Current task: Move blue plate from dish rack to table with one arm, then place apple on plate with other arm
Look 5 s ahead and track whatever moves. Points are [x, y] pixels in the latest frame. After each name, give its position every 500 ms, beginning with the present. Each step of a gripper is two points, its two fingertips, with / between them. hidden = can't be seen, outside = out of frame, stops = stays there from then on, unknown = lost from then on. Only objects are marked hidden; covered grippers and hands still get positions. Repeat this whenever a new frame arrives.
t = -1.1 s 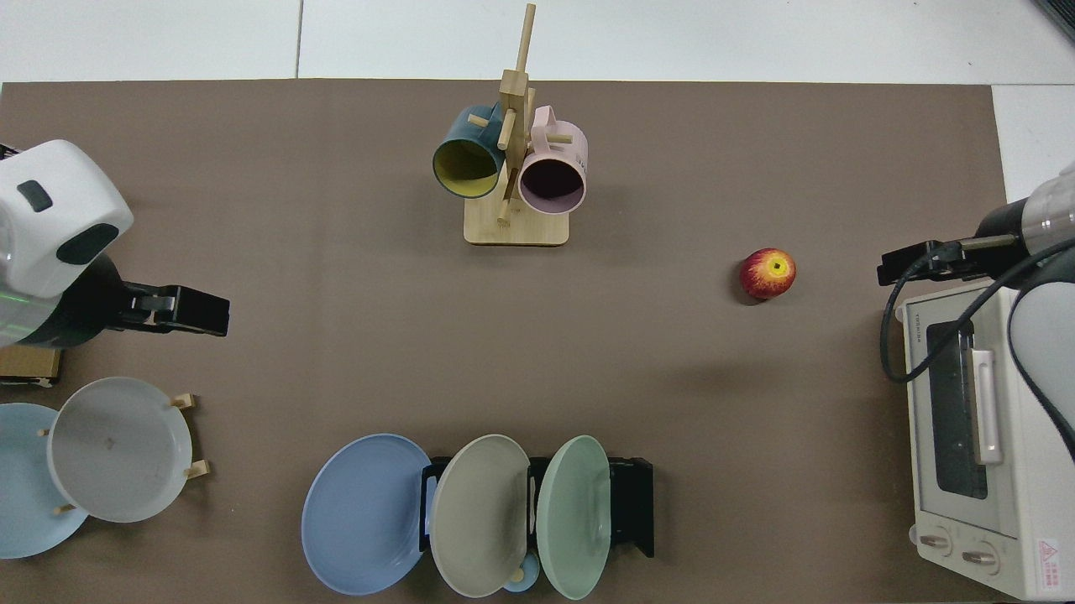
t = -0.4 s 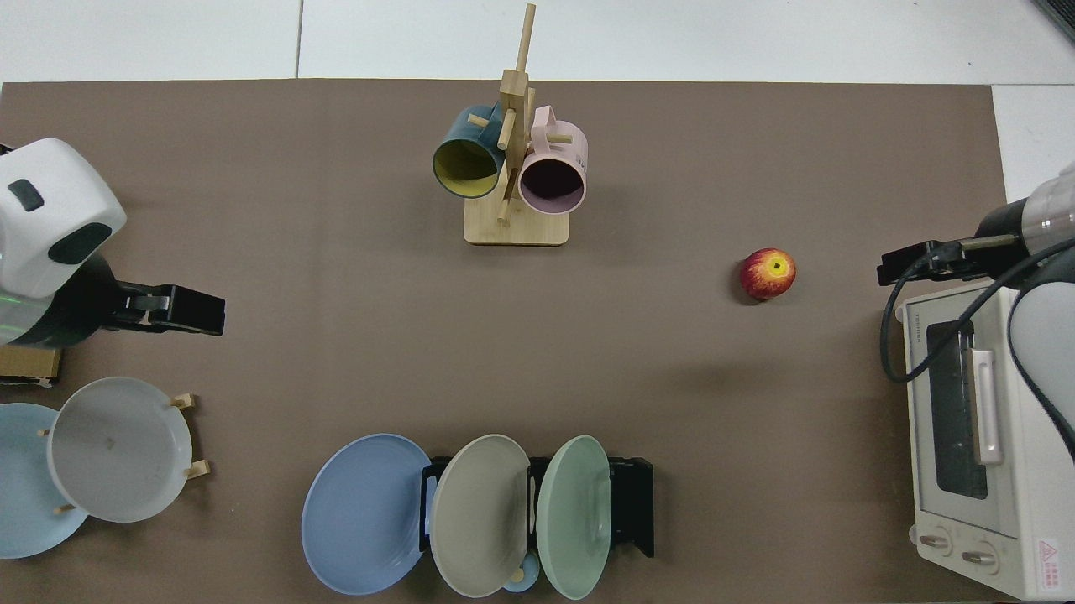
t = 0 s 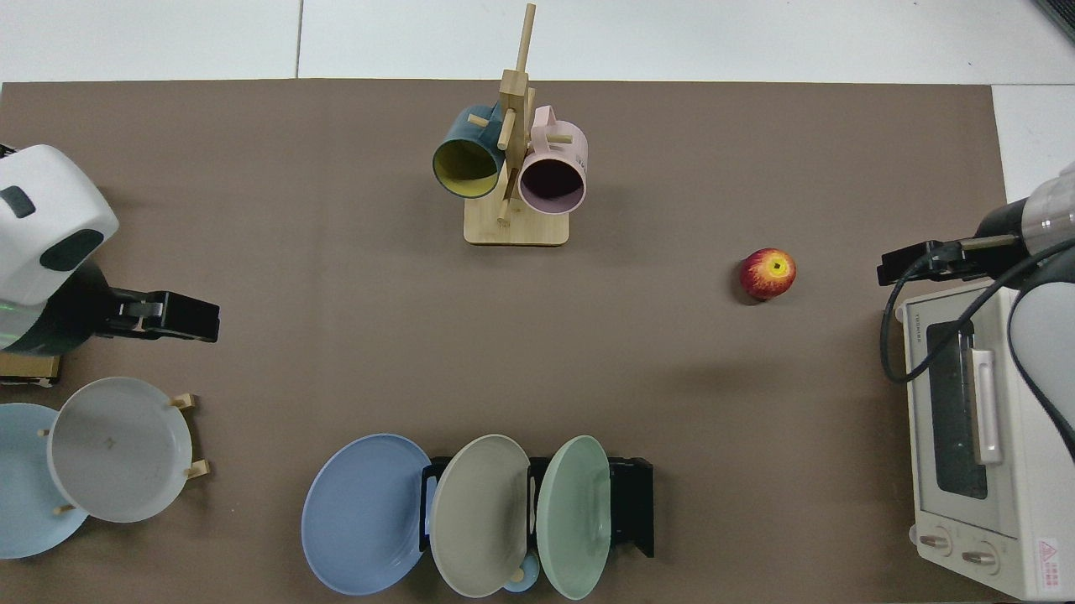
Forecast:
blue plate: [368, 513] [368, 513] [368, 513] [368, 513] [368, 513] [363, 493] [339, 384] [415, 333] [464, 327] [501, 329] [501, 329]
red apple: [768, 272] [768, 272] [768, 272] [768, 272] [768, 272] [768, 272] hidden [802, 262] [823, 264] [801, 269] [729, 273]
robot's left gripper: [211, 332]/[114, 329] [255, 423]/[165, 417] [330, 477]/[256, 469] [349, 496]/[279, 486] [333, 506]/[323, 504] [305, 482]/[296, 480] [283, 379]/[274, 378] [363, 336]/[357, 338] [418, 331]/[412, 333] [449, 337]/[427, 341] [349, 340]/[318, 339]
robot's right gripper: [964, 272]/[886, 277] [964, 272]/[886, 277] [945, 253]/[868, 259] [836, 227]/[770, 232] [795, 240]/[737, 244] [792, 263]/[736, 268] [792, 262]/[744, 266] [830, 249]/[776, 254] [856, 249]/[797, 255] [831, 255]/[773, 261] [726, 263]/[671, 267]

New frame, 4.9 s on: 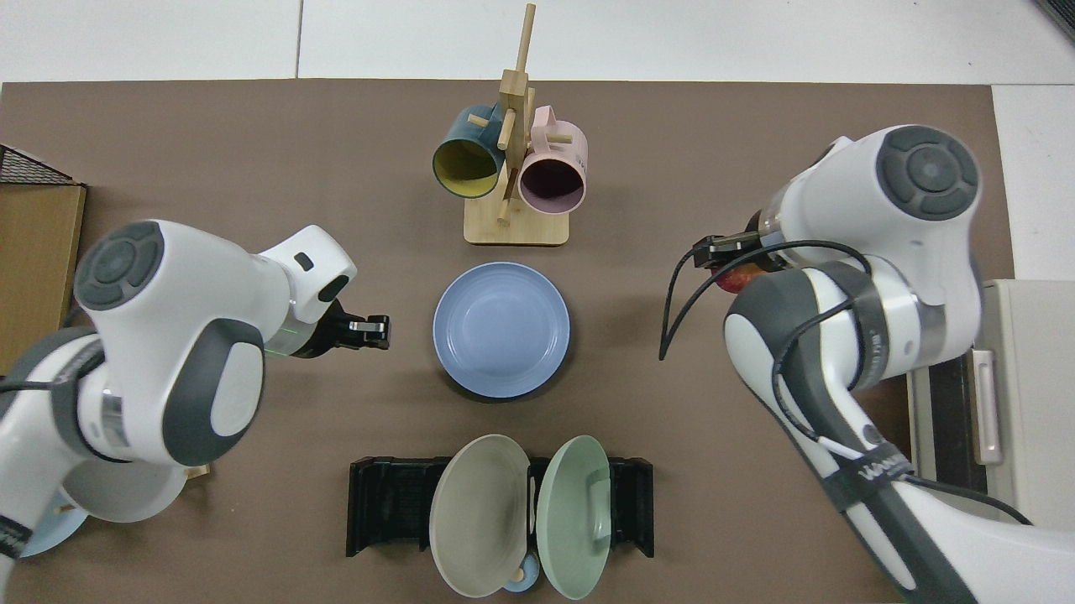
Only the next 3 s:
red apple: [744, 270] [653, 288] hidden hidden hidden [482, 342] [482, 342]
robot's left gripper: [372, 341]/[343, 340] [258, 313]/[186, 310] [207, 295]/[106, 285] [204, 297]/[103, 287] [183, 332]/[80, 324] [165, 332]/[61, 326] [157, 331]/[53, 327]
robot's right gripper: [750, 257]/[695, 262] [609, 286]/[557, 283] [542, 316]/[493, 311] [515, 332]/[468, 327] [543, 306]/[481, 297] [706, 209]/[636, 205] [898, 190]/[827, 199]

